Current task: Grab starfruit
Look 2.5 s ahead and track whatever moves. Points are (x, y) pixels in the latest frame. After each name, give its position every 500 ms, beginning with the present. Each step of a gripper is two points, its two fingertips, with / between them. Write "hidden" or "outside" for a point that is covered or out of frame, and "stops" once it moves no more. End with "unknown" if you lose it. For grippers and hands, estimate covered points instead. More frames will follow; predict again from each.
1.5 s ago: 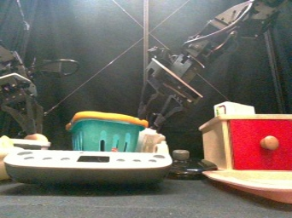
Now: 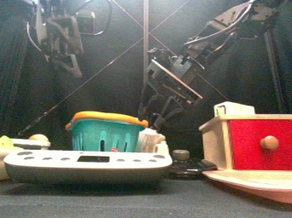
green starfruit: (6, 145) (6, 145) (6, 145) (6, 145) (8, 145) (13, 145)
robot's left gripper: (84, 71)/(84, 44) (54, 96)/(64, 82) (28, 110)/(44, 100) outside/(9, 129) outside/(9, 144) outside/(23, 153)

